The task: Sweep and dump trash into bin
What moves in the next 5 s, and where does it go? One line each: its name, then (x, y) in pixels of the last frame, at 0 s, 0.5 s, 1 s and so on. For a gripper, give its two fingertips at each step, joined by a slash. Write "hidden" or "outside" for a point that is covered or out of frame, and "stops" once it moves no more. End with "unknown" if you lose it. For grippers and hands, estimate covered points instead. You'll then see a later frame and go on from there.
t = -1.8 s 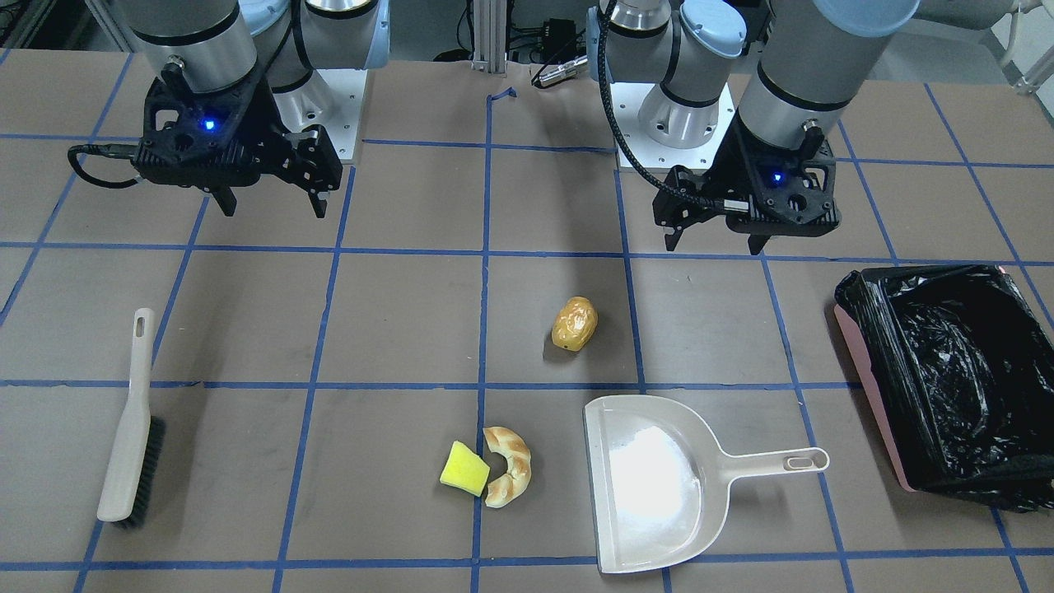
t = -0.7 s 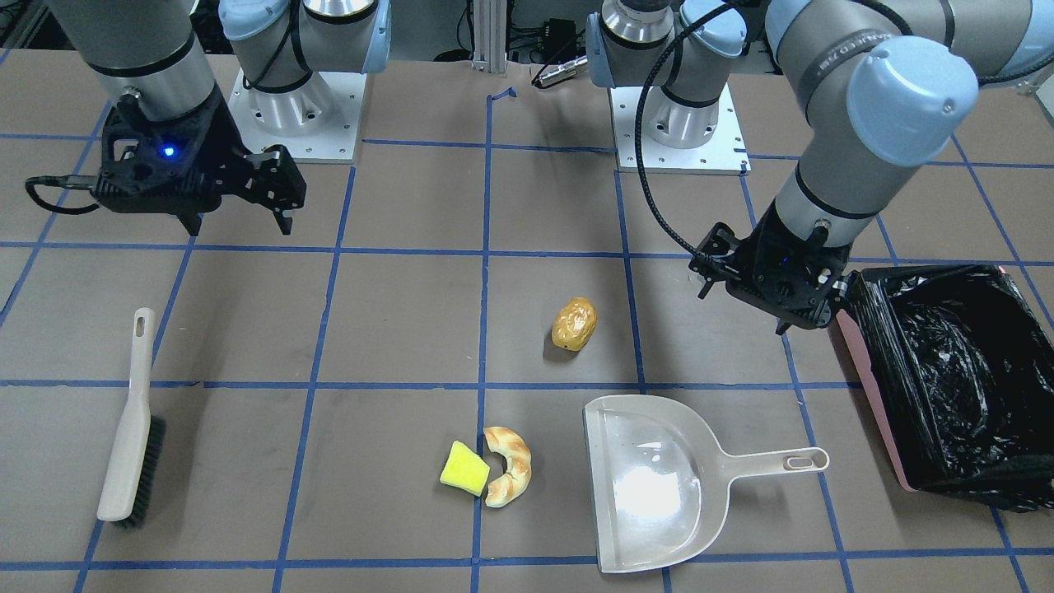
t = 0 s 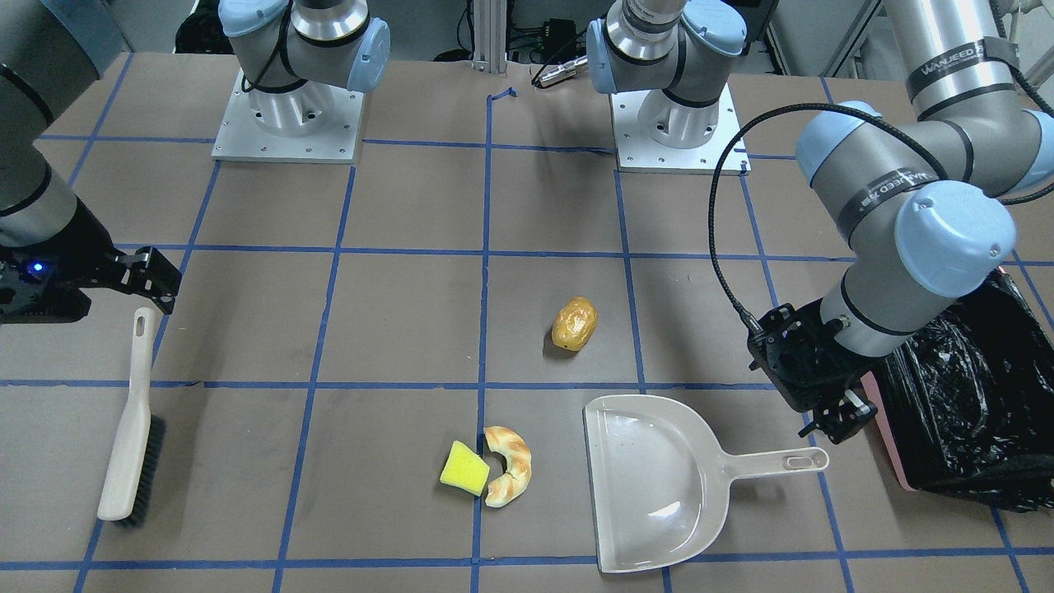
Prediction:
white hand brush: (132, 432) (132, 432) (132, 432) (132, 432) (130, 432) (128, 433) (125, 433) (188, 433) (258, 432) (328, 432) (387, 428)
robot's left gripper: (798, 431)/(753, 370) (788, 477)/(752, 412) (772, 490)/(740, 425) (764, 498)/(735, 434) (749, 499)/(723, 436) (741, 498)/(717, 436) (732, 497)/(710, 437) (719, 478)/(712, 458) stops
robot's right gripper: (172, 308)/(93, 309) (158, 351)/(84, 353) (165, 358)/(95, 361) (172, 359)/(109, 362) (171, 360)/(118, 363) (160, 361)/(134, 362) (152, 360)/(133, 361) (185, 366)/(165, 366) (279, 365)/(260, 366) (346, 357)/(327, 358) (399, 349)/(381, 349)

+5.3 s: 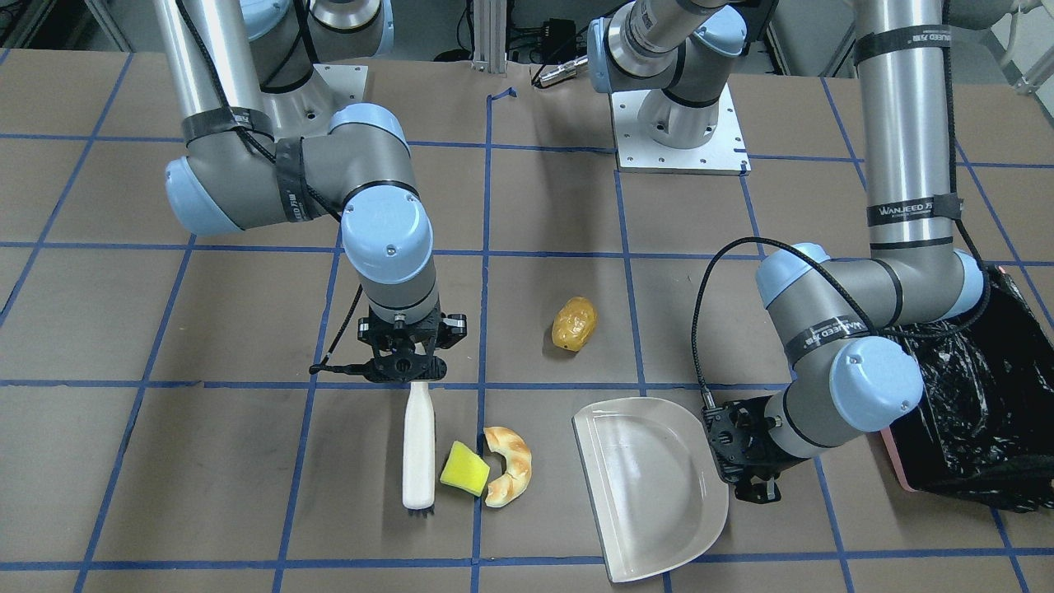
white hand brush: (418, 425) (460, 431) (521, 435) (570, 436) (569, 426) (556, 409) (513, 378) (474, 348) (500, 324) (526, 300) (566, 299)
white dustpan: (667, 481) (667, 481) (667, 481) (667, 481) (668, 479) (674, 470) (691, 442) (706, 414) (695, 381) (683, 348) (682, 343)
yellow sponge piece: (464, 468) (493, 471) (552, 476) (604, 481) (617, 479) (631, 470) (650, 442) (666, 414) (655, 381) (644, 348) (657, 349)
croissant: (509, 464) (521, 463) (578, 462) (629, 461) (643, 461) (658, 454) (676, 428) (693, 401) (682, 369) (672, 337) (679, 335)
golden-brown potato: (573, 323) (573, 323) hidden hidden hidden hidden hidden (573, 323) (573, 323) (573, 323) (601, 334)
robot's left gripper: (715, 471)/(713, 464) (716, 471)/(714, 464) (716, 471)/(714, 464) (716, 471)/(714, 464) (717, 470)/(715, 464) (720, 470)/(718, 463) (745, 460)/(743, 453) (754, 415)/(753, 409) (735, 362)/(734, 357) (728, 346)/(727, 341) (728, 346)/(727, 341)
robot's right gripper: (427, 352)/(410, 353) (471, 363)/(455, 363) (535, 369)/(518, 367) (599, 370)/(583, 368) (616, 356)/(600, 353) (571, 343)/(554, 340) (502, 314)/(485, 312) (489, 281)/(473, 280) (508, 261)/(492, 259) (540, 247)/(525, 245) (589, 251)/(574, 247)

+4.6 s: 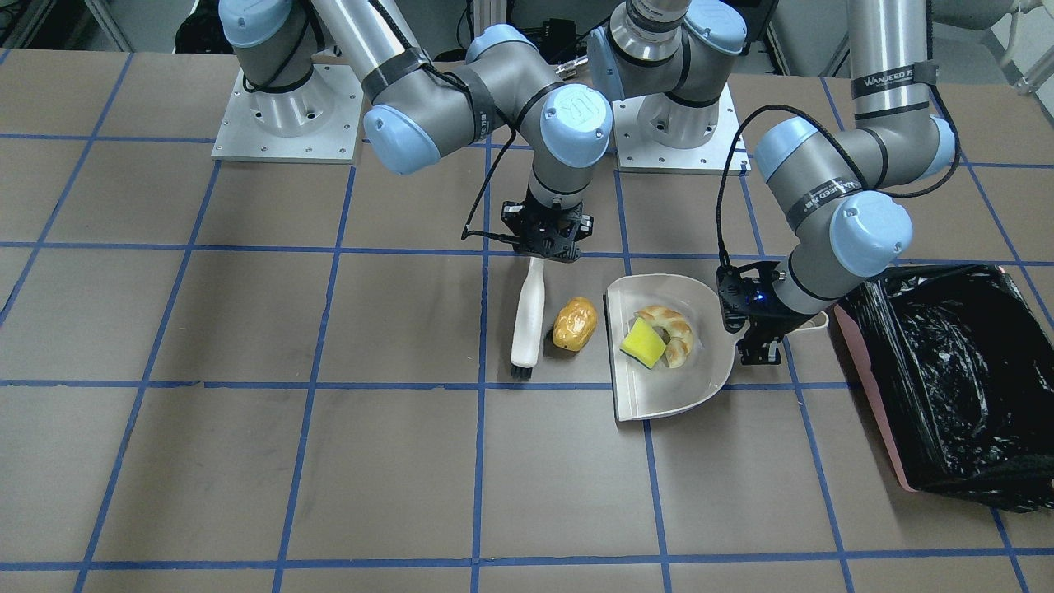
white hand brush: (530, 296) (573, 299) (615, 302) (559, 318) (477, 338) (394, 357) (268, 383) (168, 405) (144, 420) (124, 433) (124, 435)
white dustpan: (682, 343) (682, 343) (682, 343) (704, 350) (733, 360) (762, 370) (861, 359) (959, 336) (1006, 304) (1047, 274) (1044, 257)
yellow sponge piece: (642, 343) (659, 350) (676, 358) (706, 365) (738, 373) (770, 380) (870, 366) (950, 351) hidden hidden (1030, 329)
croissant: (670, 333) (681, 336) (691, 339) (714, 344) (741, 350) (767, 356) (851, 341) (940, 317) (1000, 292) (1049, 272) (1019, 287)
golden-brown potato: (573, 323) (606, 336) (639, 350) (671, 359) (702, 368) (734, 377) (840, 367) (946, 347) (1003, 324) (1038, 313) (930, 386)
robot's left gripper: (728, 346)/(727, 341) (728, 346)/(727, 341) (728, 346)/(727, 341) (737, 351)/(735, 345) (739, 357)/(737, 351) (779, 364)/(776, 358) (877, 351)/(872, 344) (995, 307)/(989, 301) outside outside outside
robot's right gripper: (546, 247)/(531, 244) (598, 251)/(583, 248) (646, 255)/(631, 251) (636, 255)/(621, 251) (584, 256)/(568, 252) (450, 276)/(432, 272) (288, 307)/(269, 304) (191, 339)/(172, 338) (161, 357)/(141, 357) (154, 363)/(135, 363) (157, 366)/(139, 366)

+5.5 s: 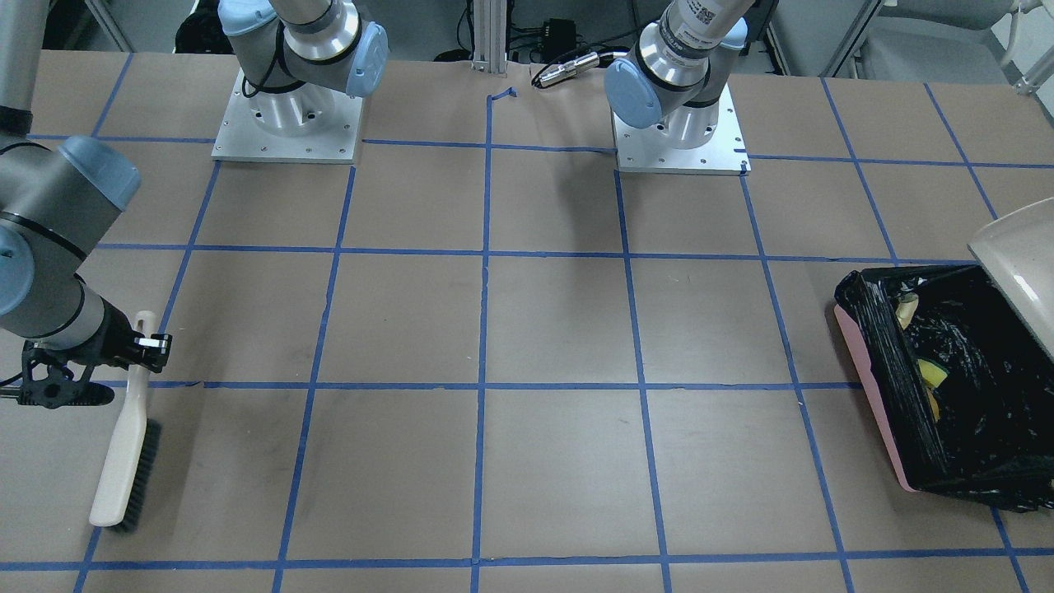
white dustpan: (1047, 272) (971, 330) (895, 388) (815, 443) (729, 479) (707, 479) (685, 478) stops
robot's left gripper: outside outside (1014, 394)/(1010, 387) (861, 446)/(858, 438) (783, 479)/(780, 472) (756, 487)/(754, 480) (735, 479)/(734, 472) (742, 491)/(726, 439) (753, 450)/(723, 389) (746, 367)/(681, 320) (766, 261)/(683, 234)
robot's right gripper: (159, 367)/(138, 366) (163, 366)/(120, 366) (158, 347)/(90, 346) (163, 284)/(86, 278) (242, 252)/(160, 247) (307, 242)/(227, 238) (307, 237)/(227, 234) (305, 232)/(224, 230) (304, 219)/(222, 217) stops

